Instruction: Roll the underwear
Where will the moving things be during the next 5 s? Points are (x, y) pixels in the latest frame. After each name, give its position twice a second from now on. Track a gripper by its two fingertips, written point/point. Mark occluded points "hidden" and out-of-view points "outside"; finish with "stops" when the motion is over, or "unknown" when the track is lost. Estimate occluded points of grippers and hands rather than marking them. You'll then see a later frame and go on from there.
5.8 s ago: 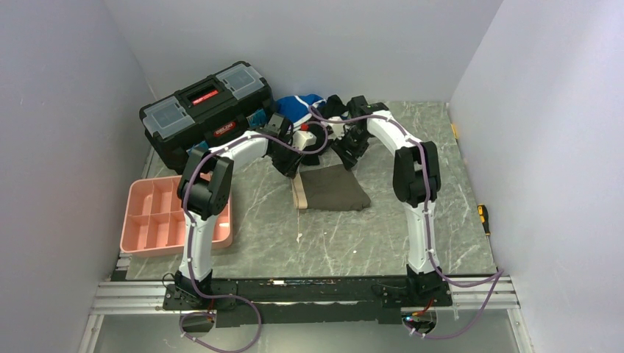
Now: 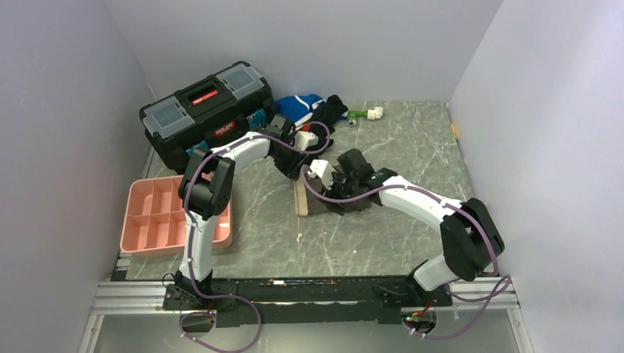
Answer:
olive-brown underwear with beige waistband: (330, 191) (329, 194) (328, 196) (328, 198) (327, 201) (327, 203) (326, 205) (325, 208) (325, 210) stops
robot's left gripper: (293, 174)/(298, 179) (290, 173)/(298, 182) (279, 171)/(293, 182) (264, 164)/(280, 175) (224, 160)/(245, 171) (211, 165)/(233, 177) (213, 165)/(235, 177) (214, 166)/(236, 177) (209, 165)/(231, 176) (200, 164)/(223, 174) (198, 165)/(222, 174)
robot's right gripper: (328, 208)/(335, 192) (345, 195)/(355, 182) (336, 175)/(345, 168) (334, 176)/(343, 171) (314, 181)/(321, 172) (306, 191)/(312, 178) (319, 184)/(331, 169) (317, 177)/(331, 158) (307, 191)/(316, 173) (308, 198)/(315, 182) (305, 226)/(306, 208)

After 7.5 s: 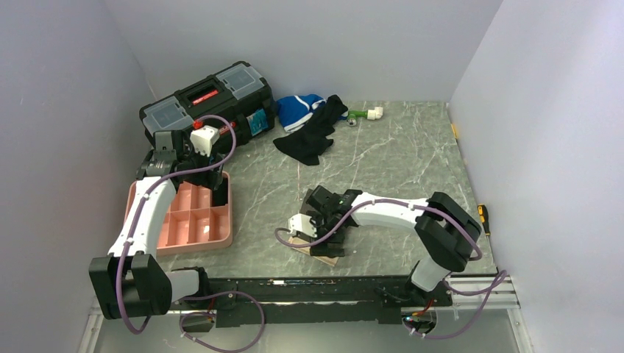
olive-brown underwear with beige waistband: (321, 227) (321, 226) (322, 224) (322, 223) (322, 221) (320, 219) (310, 228) (306, 234) (307, 232) (309, 229) (310, 226)
robot's left gripper: (197, 170)/(221, 179) (197, 171)/(221, 180) (197, 173)/(221, 182) (197, 173)/(221, 182) (197, 172)/(221, 181) (194, 170)/(218, 180) (179, 168)/(206, 177) (167, 168)/(196, 175) (213, 169)/(232, 185) (227, 169)/(244, 186) (224, 168)/(241, 185)
robot's right gripper: (330, 256)/(327, 231) (329, 256)/(327, 231) (326, 254)/(325, 228) (321, 218)/(327, 195) (332, 220)/(342, 204) (322, 206)/(332, 193) (292, 222)/(294, 202) (293, 238)/(291, 214) (322, 239)/(323, 217) (323, 245)/(323, 227) (328, 247)/(328, 230)

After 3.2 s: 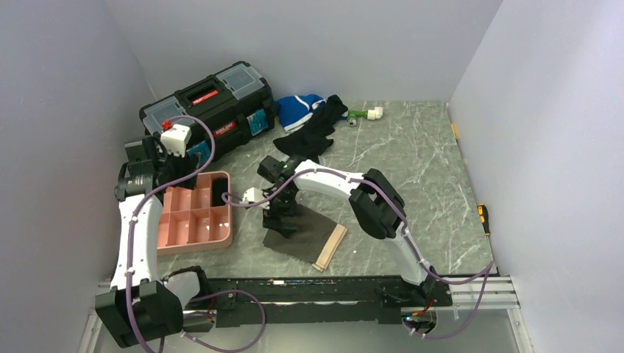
olive-brown underwear with beige waistband: (305, 236) (307, 233) (308, 230) (309, 228) (311, 225) (312, 222) (314, 219) (315, 217) (317, 214) (318, 211) (319, 208)
robot's left gripper: (167, 167)/(196, 174) (176, 168)/(203, 177) (229, 171)/(244, 188) (225, 167)/(242, 184) (223, 169)/(241, 186) (221, 171)/(240, 188) (265, 180)/(276, 197) (299, 211)/(305, 221) (295, 203)/(306, 214) (287, 190)/(299, 206) (264, 165)/(281, 187)
robot's right gripper: (287, 237)/(285, 215) (301, 233)/(298, 207) (323, 239)/(323, 220) (326, 250)/(326, 232) (335, 238)/(337, 219) (341, 219)/(344, 199) (345, 202)/(353, 182) (365, 195)/(379, 181) (363, 201)/(375, 188) (358, 225)/(368, 204) (362, 192)/(381, 169)

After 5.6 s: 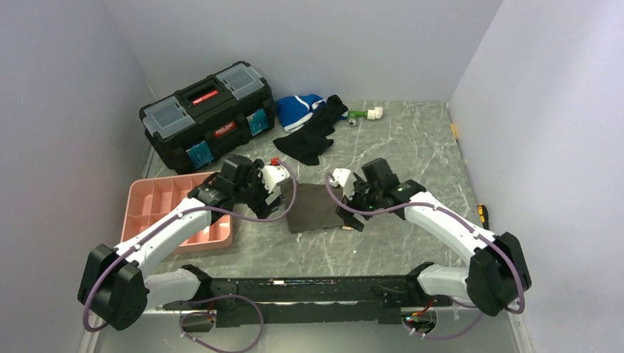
robot's left gripper: (264, 184)/(277, 207) (258, 182)/(273, 206) (258, 182)/(272, 206) (258, 184)/(272, 208) (255, 190)/(268, 214) (258, 206)/(267, 233) (286, 215)/(285, 238) (295, 218)/(292, 236) (294, 226)/(293, 233) (294, 229)/(294, 229) (289, 246)/(289, 246)
robot's right gripper: (345, 223)/(355, 200) (346, 235)/(348, 220) (348, 234)/(350, 221) (349, 232)/(350, 223) (350, 225)/(350, 223) (346, 227)/(347, 226) (347, 224)/(347, 223) (347, 225)/(347, 224) (348, 225)/(348, 224) (348, 226)/(348, 225) (350, 242)/(350, 241)

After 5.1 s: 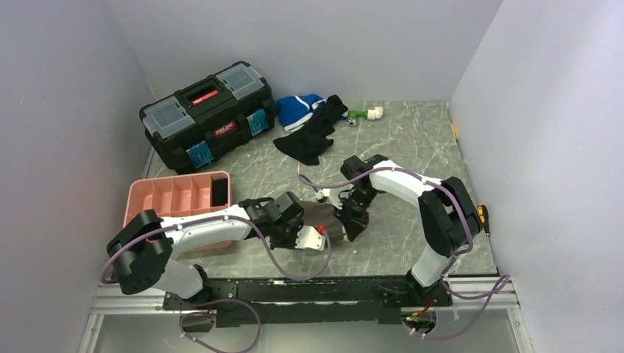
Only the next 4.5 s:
robot's left gripper: (291, 243)/(291, 243) (290, 221)/(290, 221) (289, 215)/(289, 215) (290, 206)/(290, 206) (287, 205)/(287, 205) (288, 204)/(288, 204) (291, 200)/(291, 200) (291, 195)/(291, 195) stops
robot's right gripper: (350, 239)/(350, 238) (351, 227)/(351, 226) (352, 219)/(352, 218) (351, 214)/(351, 212) (352, 209)/(352, 207) (356, 205)/(356, 202) (349, 201)/(351, 196) (342, 201)/(346, 193) (342, 207)/(347, 198) (343, 210)/(346, 204)

